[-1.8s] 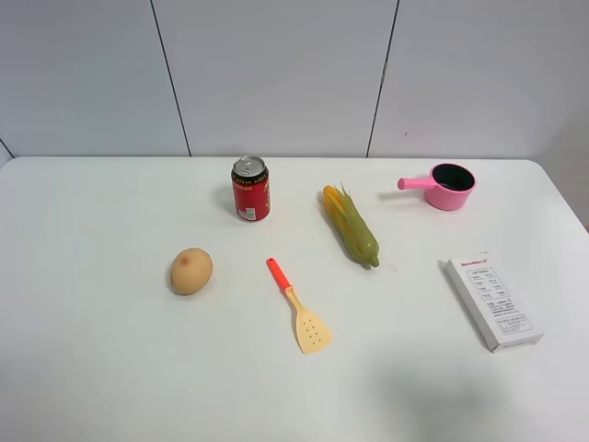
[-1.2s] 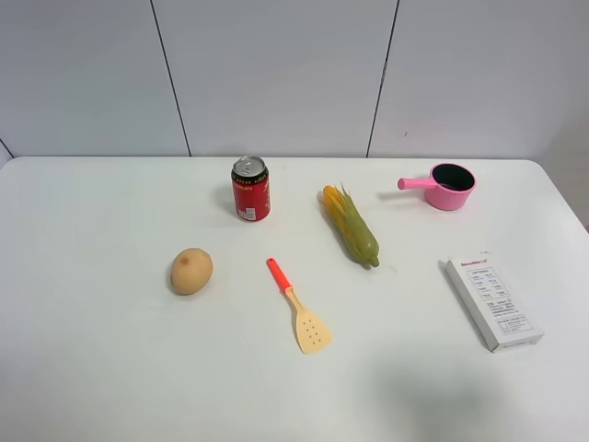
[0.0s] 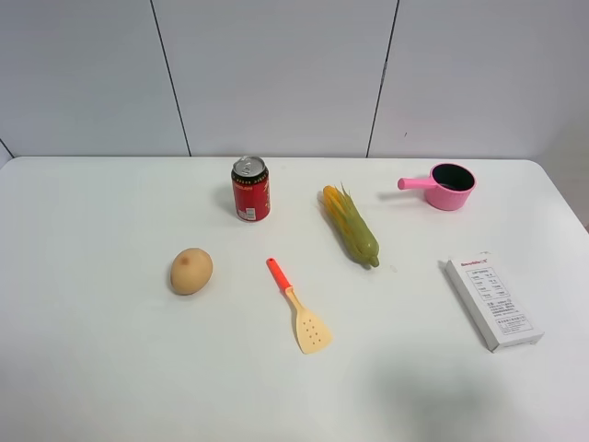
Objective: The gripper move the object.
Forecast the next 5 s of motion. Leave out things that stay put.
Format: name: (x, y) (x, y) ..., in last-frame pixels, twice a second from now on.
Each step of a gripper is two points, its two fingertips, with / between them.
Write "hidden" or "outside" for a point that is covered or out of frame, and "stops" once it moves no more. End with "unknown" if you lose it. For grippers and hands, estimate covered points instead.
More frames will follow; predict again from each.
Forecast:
black robot gripper: outside outside outside (109, 179)/(110, 185) (174, 163)/(176, 169) (213, 169)/(234, 174) (206, 180)/(260, 188) (204, 180)/(267, 193) (215, 180)/(272, 192) (227, 176)/(280, 188) (231, 174)/(282, 185)

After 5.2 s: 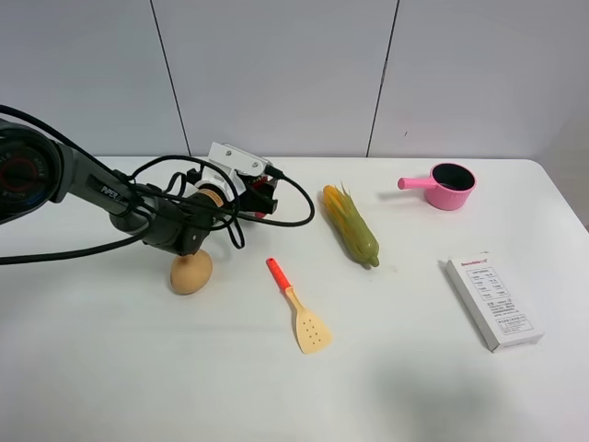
red soda can: (253, 189) (258, 177) (312, 172) (381, 210) (399, 250) (405, 260) (403, 259) (391, 261) (380, 272) stops
black robot gripper: (236, 179)/(273, 188) (242, 165)/(279, 173) (295, 154)/(338, 166) (363, 188)/(410, 208) (381, 231)/(426, 254) (387, 242)/(430, 267) (385, 240)/(427, 266) (374, 243)/(416, 268) (364, 253)/(404, 278) (363, 247)/(410, 275) (361, 211)/(436, 253)

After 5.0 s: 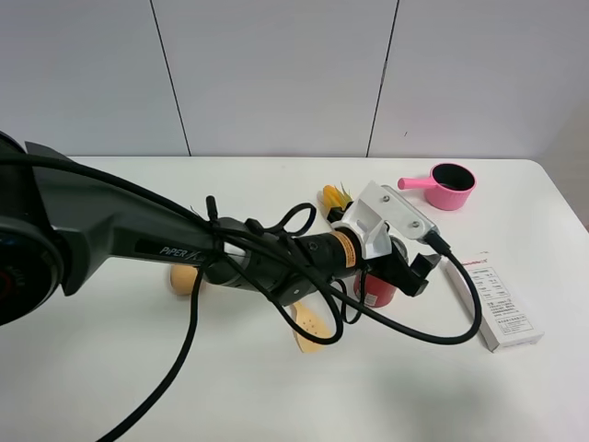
black robot gripper: (360, 217)/(435, 261) (366, 142)/(440, 173) (228, 131)/(278, 158) (85, 79)/(127, 98) outside outside outside outside outside outside outside

